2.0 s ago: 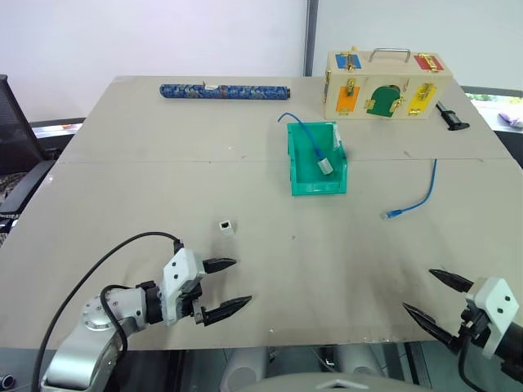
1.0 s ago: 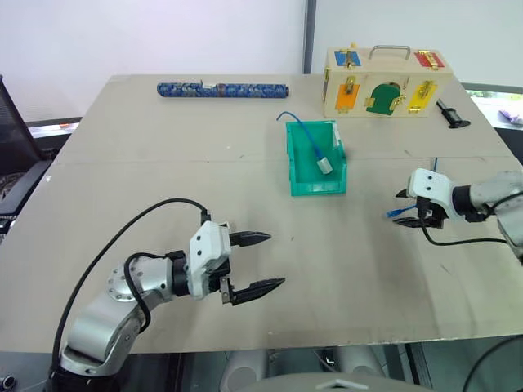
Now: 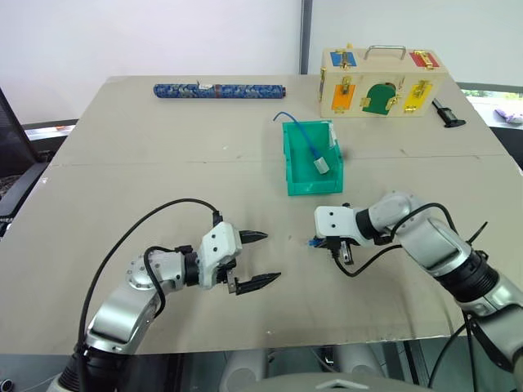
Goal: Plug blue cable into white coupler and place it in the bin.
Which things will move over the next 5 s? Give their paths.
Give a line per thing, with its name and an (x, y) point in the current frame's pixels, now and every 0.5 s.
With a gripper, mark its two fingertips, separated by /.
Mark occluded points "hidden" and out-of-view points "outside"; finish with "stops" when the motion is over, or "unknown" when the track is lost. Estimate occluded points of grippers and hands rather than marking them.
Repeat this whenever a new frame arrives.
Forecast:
blue ethernet cable: (355, 231) (360, 232) (358, 231) (358, 231) (367, 208) (381, 170) (377, 170) (377, 170) (380, 168) (378, 169) (382, 169)
left gripper: (268, 235)/(281, 274) (288, 225)/(298, 261) (301, 217)/(310, 252) (313, 236)/(316, 243) (322, 214)/(325, 222) (328, 186)/(330, 195) (326, 185)/(327, 195) (324, 185)/(326, 195) (324, 186)/(327, 194) (317, 186)/(324, 205) (246, 194)/(261, 218)
right gripper: (314, 241)/(314, 246) (333, 208)/(325, 245) (400, 243)/(378, 278) (413, 243)/(385, 278) (383, 222)/(357, 242) (339, 187)/(331, 193) (332, 187)/(327, 191) (329, 185)/(323, 189) (332, 183)/(327, 185) (327, 184)/(322, 187) (332, 182)/(328, 185)

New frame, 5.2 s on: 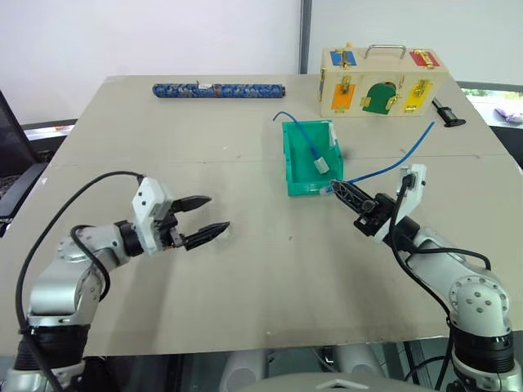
blue ethernet cable: (385, 168) (387, 168) (391, 163) (390, 146) (344, 154) (313, 160) (303, 162) (295, 162) stops
white coupler: (222, 229) (222, 229) (237, 229) (272, 224) (293, 224) (305, 224) stops
left gripper: (212, 198)/(230, 223) (215, 209)/(231, 234) (237, 217)/(248, 235) (276, 220)/(283, 232) (295, 222)/(301, 232) (306, 222)/(312, 232) stops
right gripper: (335, 180)/(331, 183) (336, 182)/(331, 185) (337, 183)/(332, 186) (334, 182)/(329, 189) (315, 198)/(312, 205) (303, 209)/(302, 216) stops

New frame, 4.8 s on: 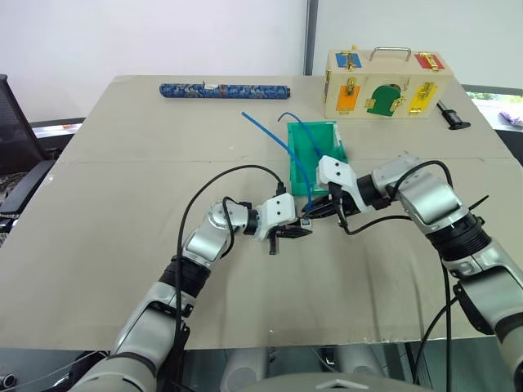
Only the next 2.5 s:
blue ethernet cable: (294, 162) (295, 163) (274, 180) (270, 170) (266, 120) (270, 100)
white coupler: (306, 225) (306, 225) (306, 226) (306, 221) (311, 171) (316, 140)
left gripper: (307, 222)/(313, 232) (307, 223)/(313, 233) (307, 224)/(312, 234) (307, 219)/(313, 229) (315, 173)/(320, 180) (327, 144)/(332, 148)
right gripper: (302, 210)/(302, 217) (302, 210)/(302, 217) (302, 219)/(300, 225) (311, 176)/(304, 208) (372, 185)/(342, 216) (408, 207)/(369, 227)

